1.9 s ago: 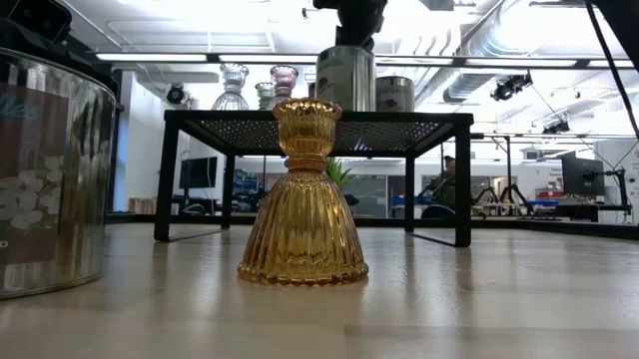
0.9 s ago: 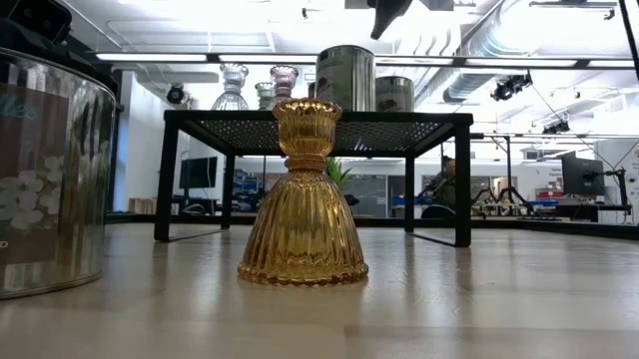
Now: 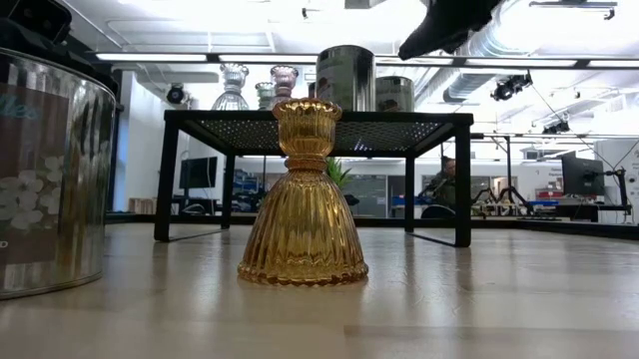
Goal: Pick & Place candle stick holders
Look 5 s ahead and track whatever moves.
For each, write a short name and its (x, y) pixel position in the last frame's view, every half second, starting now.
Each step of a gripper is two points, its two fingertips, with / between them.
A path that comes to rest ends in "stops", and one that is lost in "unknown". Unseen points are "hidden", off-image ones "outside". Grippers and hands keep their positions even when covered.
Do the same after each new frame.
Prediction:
robot's right gripper: (401, 52)/(400, 56) (409, 95)/(407, 98) (450, 50)/(440, 54) (483, 62)/(458, 71) (454, 187)/(424, 183) (388, 200)/(370, 198) (379, 177)/(358, 182) (376, 176)/(349, 183) (337, 157)/(321, 171) (297, 170)/(291, 184) (203, 180)/(220, 191)

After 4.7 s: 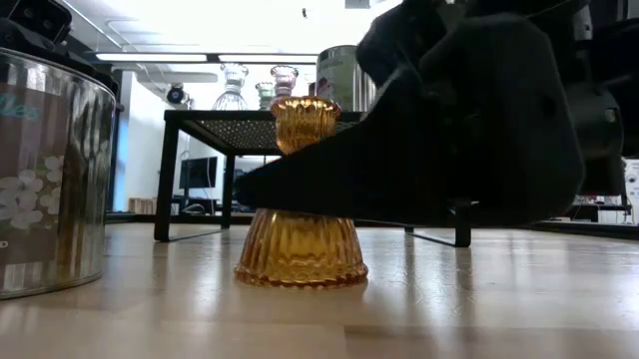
robot's right gripper: (252, 186)/(255, 196) (230, 216)/(240, 219) (240, 203)/(242, 211) (243, 205)/(242, 212) (239, 183)/(237, 195) (259, 158)/(247, 179) (305, 130)/(285, 158) (306, 140)/(287, 163) (303, 156)/(290, 169) (301, 152)/(290, 162) (300, 154)/(291, 162)

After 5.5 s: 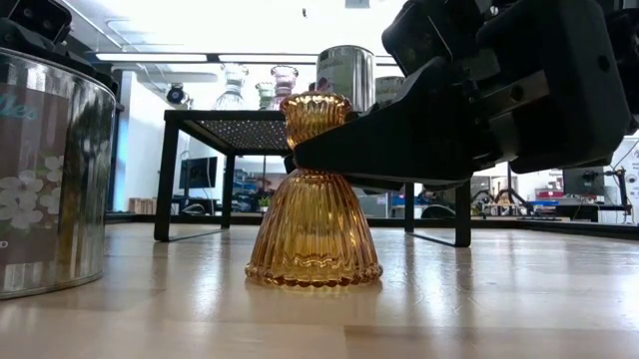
amber glass candlestick holder: (315, 190) (317, 184) (319, 177) (321, 171) (324, 169) (328, 166) (325, 164) (318, 169) (306, 161) (301, 160) (298, 162)
robot's left gripper: (111, 68)/(97, 60) (111, 65)/(98, 58) (115, 42)/(101, 33) (130, 27)/(118, 18) outside outside (303, 24)/(248, 5) (306, 65)/(253, 61) (299, 67)/(240, 64) (292, 82)/(246, 81) (274, 82)/(266, 82)
robot's right gripper: (300, 152)/(291, 161) (300, 152)/(291, 161) (303, 127)/(293, 139) (305, 135)/(296, 146) (307, 133)/(296, 145) (314, 129)/(300, 144) (305, 121)/(291, 137) (298, 122)/(284, 138) (290, 119)/(278, 135) (279, 109)/(265, 127) (280, 107)/(266, 127)

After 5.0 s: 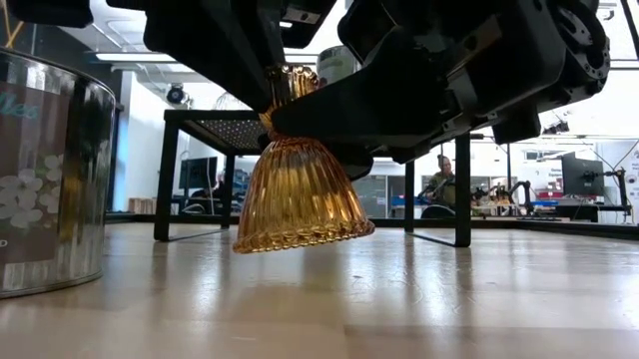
amber glass candlestick holder: (298, 162) (276, 156) (254, 151) (251, 90) (252, 20) (255, 33) (258, 66) (261, 77) stops
robot's left gripper: (274, 82)/(266, 82) (270, 80)/(262, 79) (253, 84)/(246, 84) (261, 20)/(257, 19) outside outside (258, 30)/(258, 29) (262, 46)/(262, 45) stops
robot's right gripper: (280, 107)/(266, 127) (282, 110)/(266, 131) (308, 142)/(278, 174) (357, 156)/(326, 182) (396, 150)/(359, 173) stops

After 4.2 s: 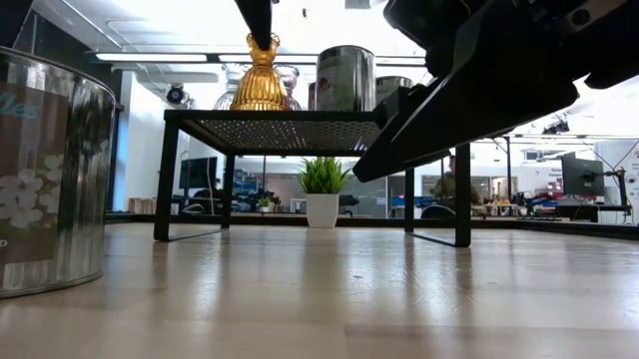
robot's left gripper: (264, 47)/(264, 46) (264, 47)/(264, 46) (264, 47)/(263, 46) (259, 57)/(258, 57) (259, 59)/(257, 58) (262, 61)/(259, 60) (263, 61)/(259, 60) (265, 61)/(258, 59) (265, 60)/(258, 58) (261, 49)/(253, 44) (234, 3)/outside
robot's right gripper: (396, 150)/(360, 172) (396, 150)/(360, 172) (397, 150)/(360, 172) (398, 150)/(361, 172) (398, 150)/(361, 172) (399, 149)/(361, 172) (400, 149)/(362, 172) (400, 149)/(362, 172) (404, 149)/(364, 173) (405, 152)/(365, 175) (414, 162)/(372, 183)

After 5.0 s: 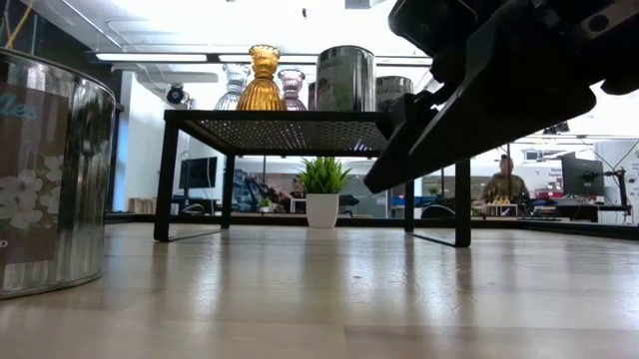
silver candle tin with brown floral label: (5, 174) (5, 174) (5, 174) (5, 174) (5, 174) (5, 174) (37, 174) (182, 179) (326, 183) (444, 187) (537, 190)
robot's left gripper: (234, 3)/outside outside outside outside outside outside (8, 124)/outside (150, 146)/(90, 124) (276, 128)/(251, 106) (387, 121)/(386, 108) (426, 116)/(438, 110)
robot's right gripper: (414, 162)/(372, 183) (465, 158)/(411, 183) (619, 14)/(520, 72) outside/(503, 5) outside/(505, 9) outside/(499, 8) outside/(495, 3) outside/(496, 2) outside/(496, 5) (567, 24)/(504, 64) (567, 70)/(518, 102)

